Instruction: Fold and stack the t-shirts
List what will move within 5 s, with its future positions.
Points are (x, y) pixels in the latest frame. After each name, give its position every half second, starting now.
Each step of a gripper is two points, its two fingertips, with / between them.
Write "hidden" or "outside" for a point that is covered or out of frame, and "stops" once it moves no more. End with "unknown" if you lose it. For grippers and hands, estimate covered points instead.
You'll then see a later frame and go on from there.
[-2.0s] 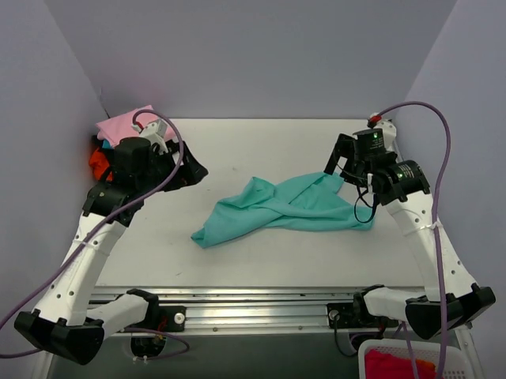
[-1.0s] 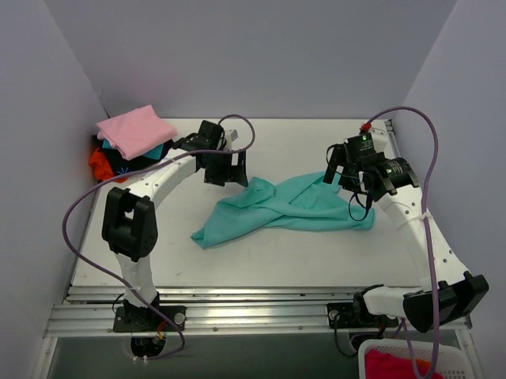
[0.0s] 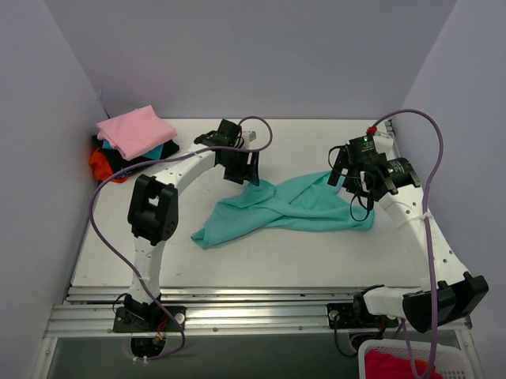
teal t-shirt: (280, 208) (280, 208) (280, 208) (279, 208) (279, 208) (278, 208) (277, 207) (276, 205) (270, 163) (265, 160) (270, 194)
robot's left gripper: (243, 183)/(259, 184) (251, 186)/(251, 186) (249, 185)/(249, 185) (243, 186)/(243, 186) (241, 185)/(241, 185) (237, 185)/(237, 185) (235, 184)/(235, 184) (230, 176)/(230, 176) (190, 140)/(190, 140) (144, 130)/(144, 130) (116, 123)/(116, 123)
robot's right gripper: (337, 182)/(369, 193) (347, 181)/(378, 195) (342, 199)/(368, 214) (361, 200)/(384, 216) (362, 201)/(382, 215) (366, 205)/(380, 214) (373, 209)/(374, 210) (376, 196)/(377, 197) (400, 125)/(401, 127) (394, 114)/(396, 116) (446, 107)/(447, 108)

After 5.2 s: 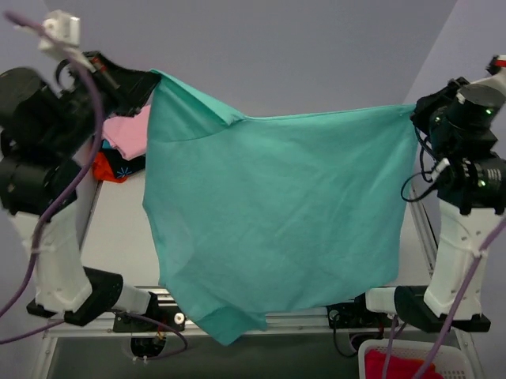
teal t-shirt: (272, 208) (262, 199) (265, 199) (267, 200) (267, 200) (269, 199) (277, 198) (283, 199) (288, 200) (292, 201) (293, 202)
robot's left gripper: (158, 73)/(158, 73) (201, 96)/(201, 96) (193, 127)/(209, 118) (183, 119)/(201, 108) (214, 153)/(226, 148) (227, 149)/(229, 149) (222, 164)/(222, 164) (202, 163)/(221, 158) (180, 151)/(202, 143) (229, 158)/(236, 156) (256, 146)/(256, 146)
robot's right gripper: (422, 99)/(424, 101) (375, 148)/(376, 149) (358, 150)/(378, 163) (378, 135)/(401, 152) (349, 172)/(351, 173) (344, 177)/(344, 178) (350, 165)/(351, 166) (346, 157)/(353, 163) (369, 152)/(390, 169) (387, 159)/(395, 167) (390, 178)/(391, 180)

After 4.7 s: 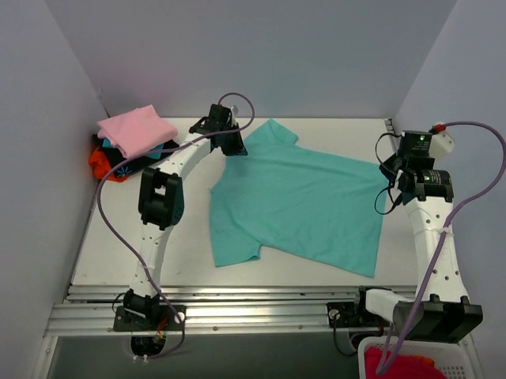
teal t-shirt: (293, 201) (293, 202) (288, 199) (265, 188) (262, 188) stops
robot's left gripper: (246, 154)/(246, 154) (256, 151)/(256, 151) (242, 153)/(242, 153) (219, 148)/(219, 147) (200, 126)/(218, 115) (169, 196)/(193, 185) (179, 252)/(203, 240) (184, 267)/(205, 253) (197, 255)/(201, 252) (199, 240)/(199, 240) (204, 221)/(204, 221)
robot's right gripper: (388, 168)/(389, 169) (390, 182)/(392, 183) (388, 177)/(389, 178) (384, 172)/(385, 173) (373, 162)/(396, 181) (362, 179)/(384, 196) (355, 179)/(378, 196) (346, 181)/(369, 196) (346, 179)/(371, 192) (340, 210)/(364, 223) (330, 238)/(348, 253)

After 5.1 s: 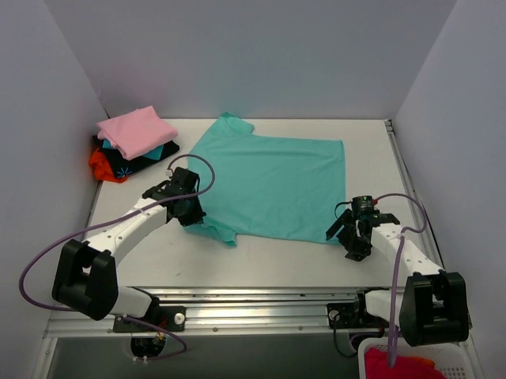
teal t-shirt: (261, 185) (260, 184) (260, 183) (260, 180) (261, 176) (261, 173) stops
robot's left gripper: (202, 221)/(202, 221) (192, 218)/(192, 218) (186, 218)/(186, 218) (189, 196)/(189, 196) (205, 164)/(205, 164) (199, 176)/(218, 165) (185, 159)/(204, 146) (189, 182)/(210, 169) (191, 185)/(213, 173) stops
robot's right gripper: (329, 239)/(346, 255) (336, 235)/(346, 245) (345, 234)/(346, 235) (349, 218)/(350, 219) (346, 195)/(348, 196) (338, 185)/(356, 197) (332, 142)/(350, 154) (249, 167)/(250, 167) (226, 190)/(228, 190) (229, 202)/(230, 202) (237, 178)/(238, 178)

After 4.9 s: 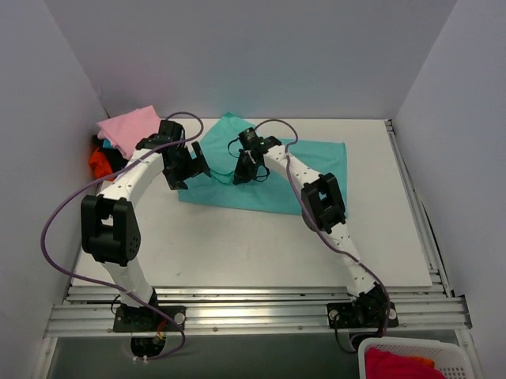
teal t-shirt: (261, 172) (261, 172) (261, 172) (261, 172) (261, 172) (262, 172) (263, 175) (260, 192) (261, 203) stops
robot's left gripper: (188, 188)/(210, 176) (189, 188)/(211, 177) (184, 206)/(205, 196) (183, 211)/(202, 200) (180, 206)/(198, 194) (185, 196)/(192, 191) (190, 197)/(190, 197) (185, 223)/(185, 223) (169, 244)/(190, 228) (173, 161)/(193, 146) (198, 143)/(210, 130)
robot's right gripper: (234, 183)/(236, 183) (263, 132)/(275, 144) (327, 144)/(345, 159) (327, 208)/(343, 224) (331, 208)/(345, 223) (337, 210)/(338, 211) (340, 215)/(341, 216) (347, 229)/(348, 230) (353, 217)/(377, 238) (356, 177)/(378, 198) (352, 168)/(373, 187)

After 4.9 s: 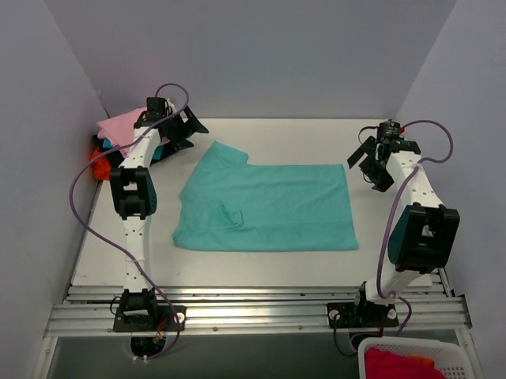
robot's left gripper: (194, 144)/(208, 131) (212, 141)/(222, 129) (216, 147)/(228, 137) (214, 147)/(221, 141) (216, 149)/(216, 149) (214, 156)/(214, 156) (213, 158)/(213, 158) (212, 158)/(212, 158) (210, 155)/(210, 155) (207, 140)/(207, 140) (202, 138)/(202, 138)
robot's right gripper: (352, 168)/(374, 187) (346, 175)/(366, 193) (343, 174)/(363, 193) (342, 174)/(362, 193) (339, 161)/(356, 179) (337, 149)/(351, 167) (325, 153)/(336, 165) (331, 165)/(332, 166) (332, 167)/(333, 168) (335, 158)/(336, 159) (340, 150)/(341, 151)

